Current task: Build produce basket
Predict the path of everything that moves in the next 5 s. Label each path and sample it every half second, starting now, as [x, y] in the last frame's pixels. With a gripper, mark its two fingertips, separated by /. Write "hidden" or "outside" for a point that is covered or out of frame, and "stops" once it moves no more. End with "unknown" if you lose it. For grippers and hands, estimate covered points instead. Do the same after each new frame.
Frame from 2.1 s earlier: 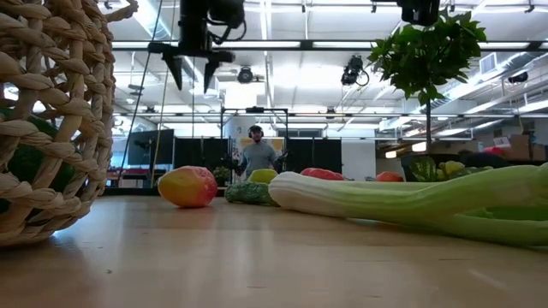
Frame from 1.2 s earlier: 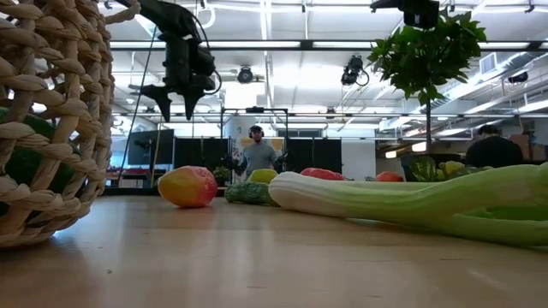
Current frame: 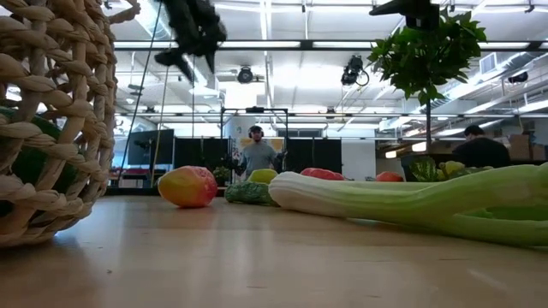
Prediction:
woven wicker basket: [54, 120] [55, 120] [57, 120] [64, 118] [65, 118] [65, 118] [66, 119] stops
small green cucumber: hidden hidden hidden hidden hidden hidden hidden [240, 85] [246, 44] [255, 1] hidden
left gripper: [193, 83]/[213, 74] [174, 124]/[204, 121] [155, 165]/[195, 169] [166, 178]/[204, 180] [164, 185]/[203, 187] [162, 193]/[197, 195] [187, 144]/[212, 146] [212, 95]/[228, 97] [223, 64]/[235, 67] outside outside
right gripper: [369, 12]/[371, 15] [374, 7]/[375, 9] [379, 2]/[380, 4] [379, 2]/[380, 3] outside outside outside outside outside outside outside

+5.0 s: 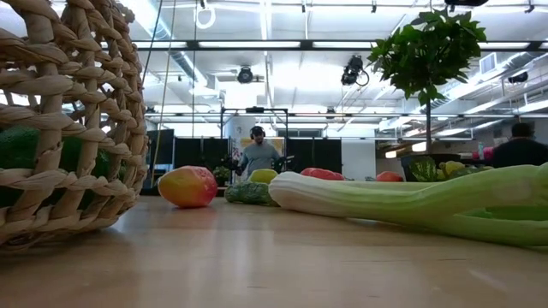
right gripper: outside outside outside outside [333, 100]/[352, 137] [332, 123]/[351, 150] [331, 165]/[350, 174] [330, 201]/[349, 195] outside outside outside

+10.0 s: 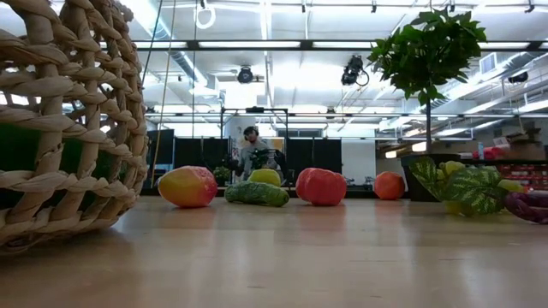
bumpy dark green cucumber: [257, 193] [257, 193] [257, 193] [257, 193] [257, 193] [255, 193] [249, 192] [227, 81] [233, 3] hidden hidden
red-yellow mango: [188, 187] [188, 187] [188, 187] [188, 187] [188, 187] [188, 187] [188, 187] [173, 187] stops
red bell pepper: [321, 187] [321, 187] [321, 187] [321, 187] [333, 187] [350, 187] stops
right gripper: outside [252, 0]/[252, 3] [236, 79]/[251, 92] [235, 149]/[258, 160] [247, 188]/[271, 188] [251, 199]/[271, 194] [259, 200]/[267, 194] [234, 86]/[244, 85] [230, 5]/[240, 9] outside outside

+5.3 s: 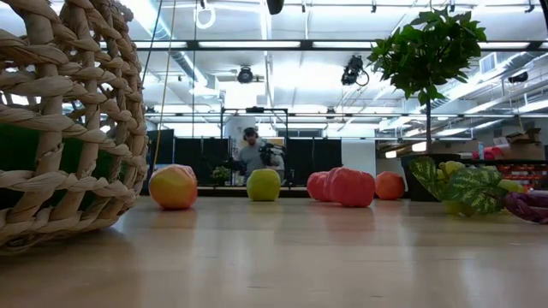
red bell pepper: [350, 187] [350, 187] [350, 187] [350, 187] [350, 187] [350, 187] [350, 187] [350, 187] [363, 188] [307, 140] hidden
right gripper: outside outside outside [209, 4]/[210, 7] [222, 24]/[221, 28] [267, 84]/[278, 87] [320, 155]/[347, 157] [331, 174]/[365, 175] [342, 189]/[383, 182] [286, 131]/[325, 128] outside

